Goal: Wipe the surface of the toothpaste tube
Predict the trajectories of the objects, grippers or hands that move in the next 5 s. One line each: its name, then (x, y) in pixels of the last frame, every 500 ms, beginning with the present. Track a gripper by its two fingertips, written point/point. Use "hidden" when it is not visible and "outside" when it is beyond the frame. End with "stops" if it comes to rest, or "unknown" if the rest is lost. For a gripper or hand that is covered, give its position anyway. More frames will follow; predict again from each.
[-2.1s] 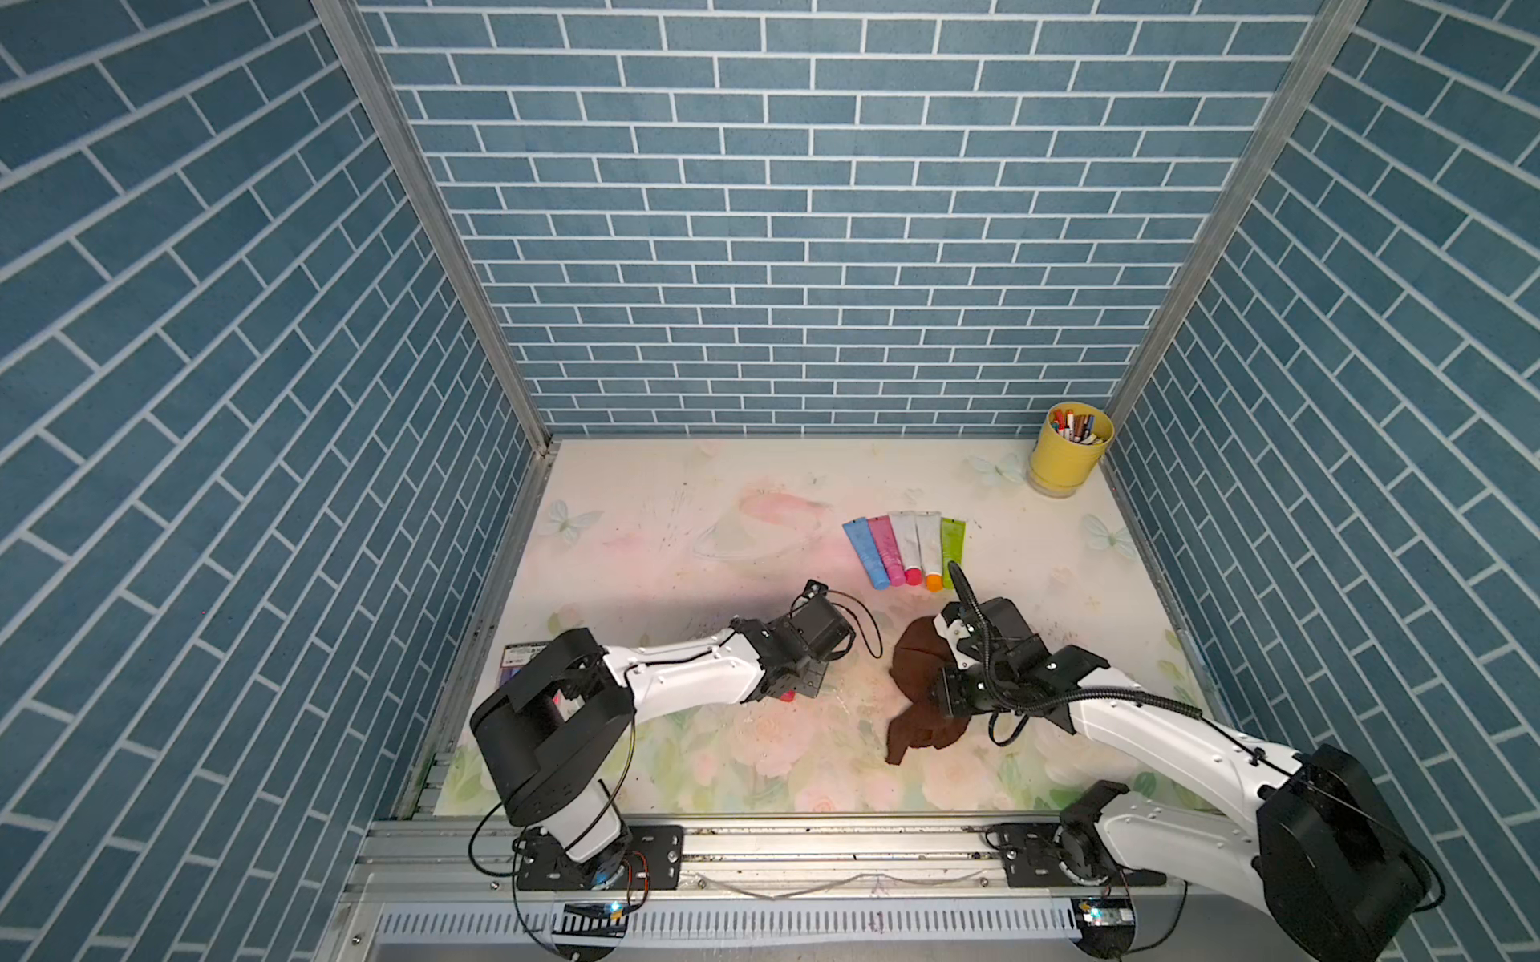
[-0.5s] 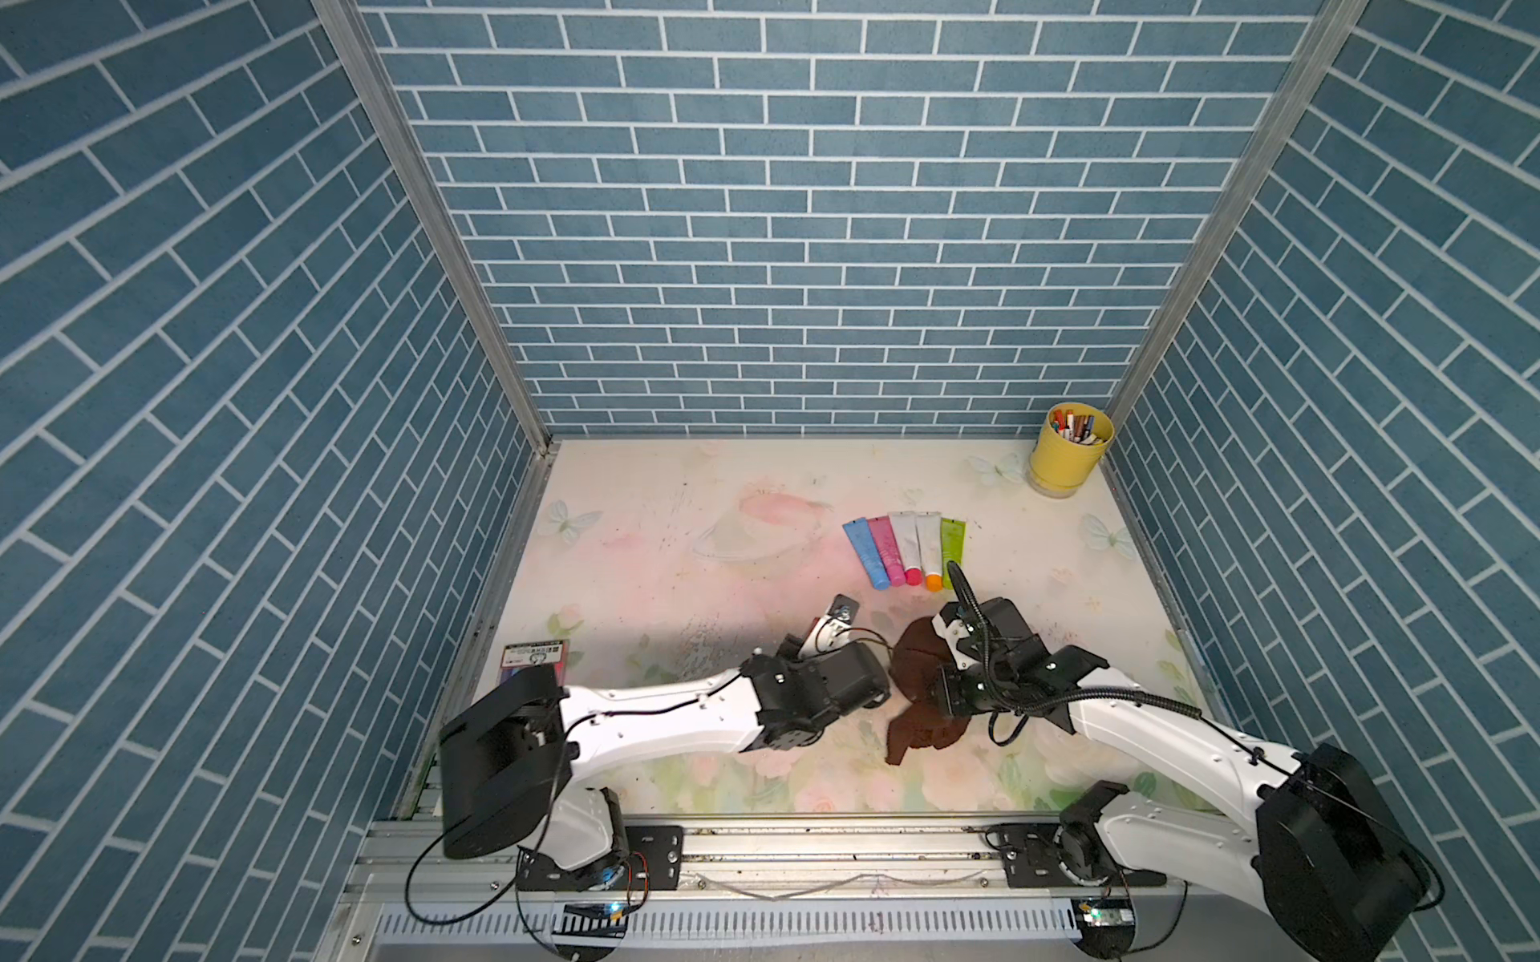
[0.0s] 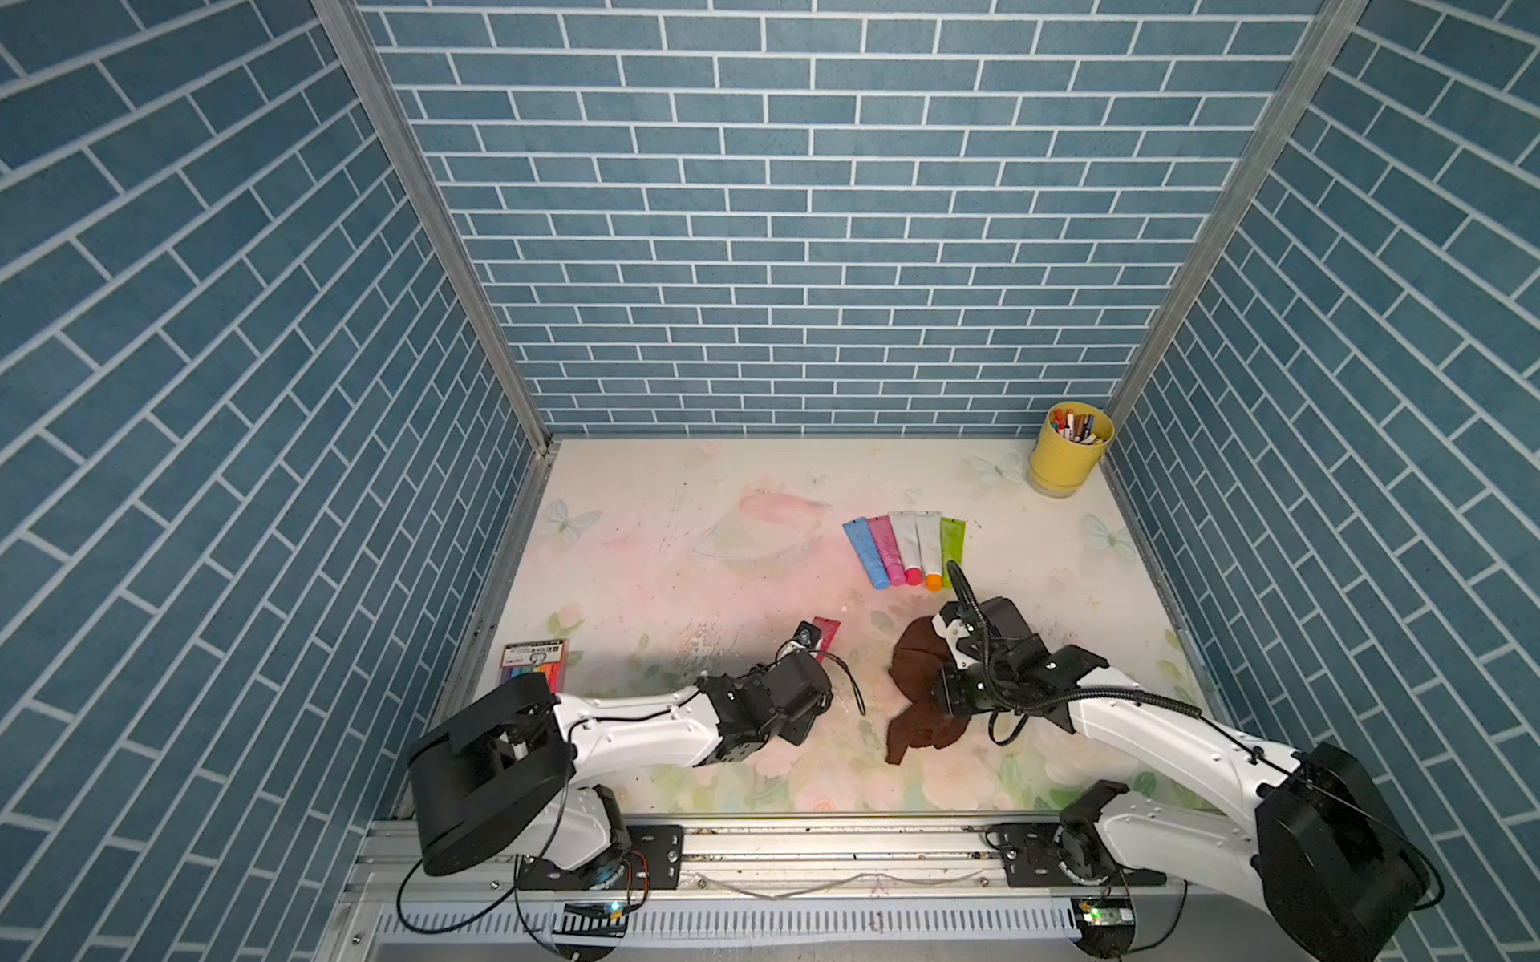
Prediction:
dark pink toothpaste tube: (813, 654) (825, 659) (856, 697) (867, 712) (866, 709) (869, 705) stops
brown cloth: (926, 688) (926, 688) (920, 691) (915, 697) (900, 717) (900, 714) (926, 690) (904, 714) (906, 706) stops
robot's left gripper: (779, 682)/(812, 700) (797, 695)/(813, 705) (843, 717)/(856, 732) stops
robot's right gripper: (930, 693)/(933, 692) (929, 688)/(932, 688) (924, 670)/(927, 670) (906, 693)/(910, 692) (878, 717)/(880, 716) (887, 705)/(890, 704) (923, 677)/(926, 677) (874, 710)/(876, 709) (893, 686)/(896, 686) (900, 669)/(903, 668) (867, 678)/(870, 678)

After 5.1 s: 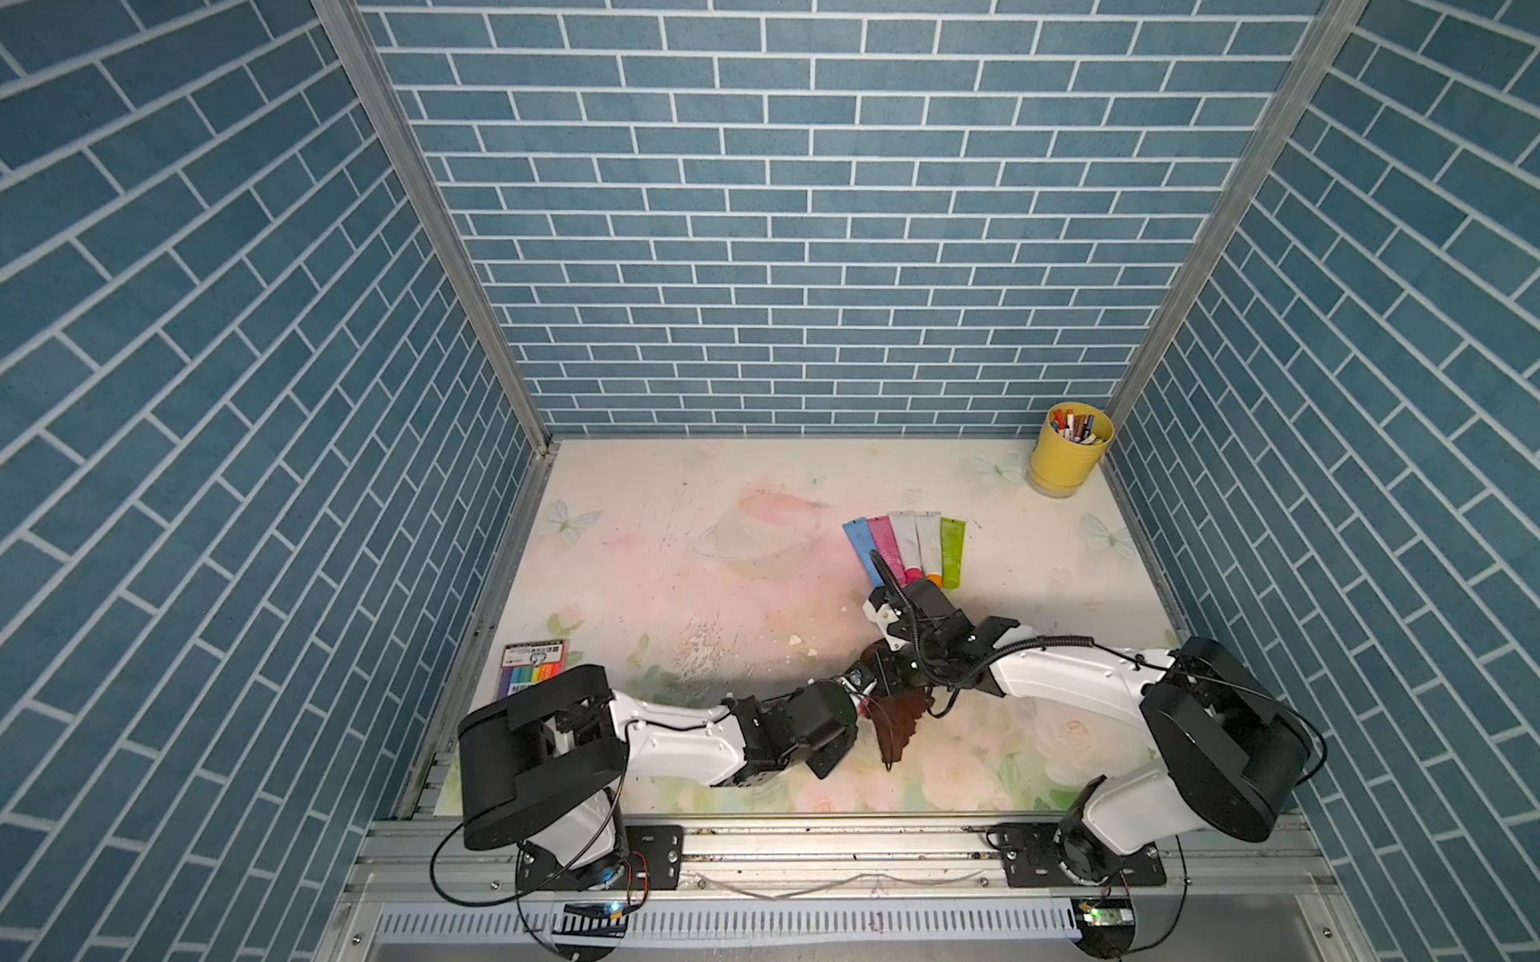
dark pink toothpaste tube: (871, 695) (872, 694) (875, 689) (871, 693) (869, 694) (867, 695) (864, 700) (835, 640) (816, 568) (828, 570) (832, 570)
robot's left gripper: (836, 715)/(849, 730) (834, 715)/(847, 730) (838, 715)/(851, 730) (836, 716)/(849, 731) (837, 715)/(850, 730) (836, 715)/(849, 731) (836, 713)/(849, 728) (808, 677)/(825, 686) (804, 606)/(822, 606) (824, 599)/(850, 598) (803, 586)/(852, 579)
robot's right gripper: (864, 680)/(866, 679) (870, 673)/(872, 673) (916, 664)/(920, 663) (865, 696)/(867, 695) (898, 675)/(901, 675) (888, 696)/(890, 696) (891, 695)/(893, 695) (935, 689)/(938, 689) (915, 731)/(918, 730) stops

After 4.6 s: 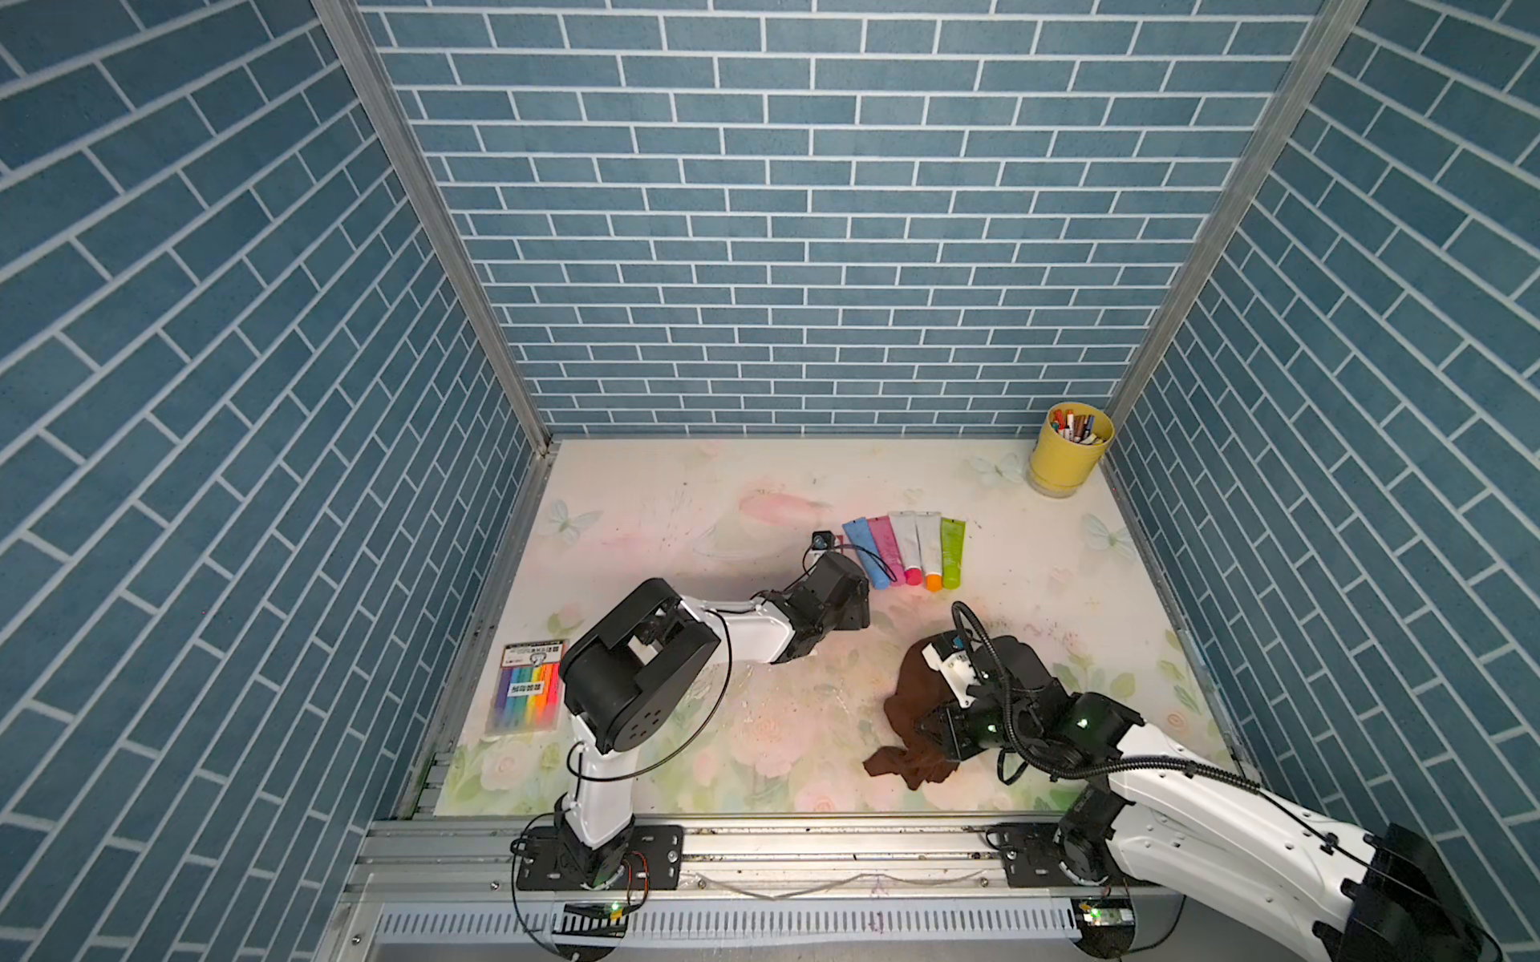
robot's left gripper: (825, 596)/(864, 595) (800, 582)/(846, 574) (832, 576)/(866, 570) (844, 565)/(879, 560) (802, 566)/(846, 566) (734, 548)/(787, 550) (773, 592)/(808, 599) (909, 647)/(925, 655) (924, 707)/(935, 714) (815, 568)/(867, 581) (592, 602)/(658, 593)
robot's right gripper: (916, 726)/(919, 725) (917, 725)/(919, 724) (918, 723)/(921, 722) (938, 723)/(964, 719) (952, 681)/(1009, 678) (935, 679)/(985, 674) (937, 703)/(988, 697) (934, 696)/(983, 690) (953, 674)/(1006, 674) (999, 609)/(1069, 617) (1044, 577)/(1103, 601)

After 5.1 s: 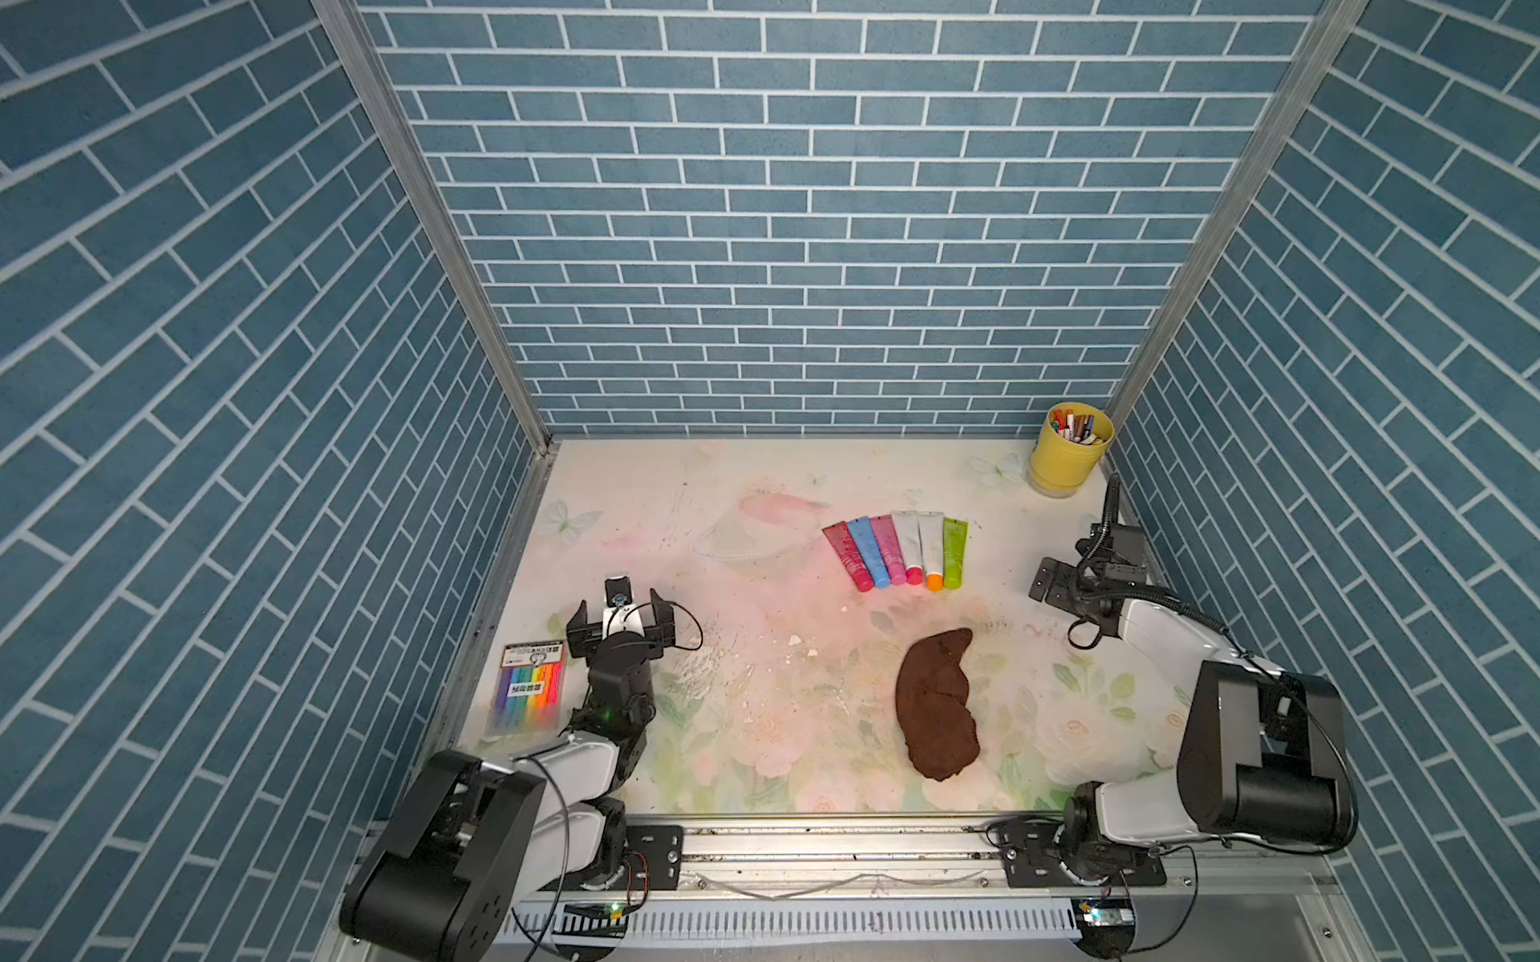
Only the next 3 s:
robot's left gripper: (587, 603)/(652, 593) (576, 585)/(638, 573) (582, 573)/(644, 564) (596, 560)/(658, 557) stops
robot's right gripper: (1041, 580)/(1099, 602) (1037, 569)/(1093, 587) (1056, 568)/(1112, 589) (1020, 569)/(1077, 578) stops

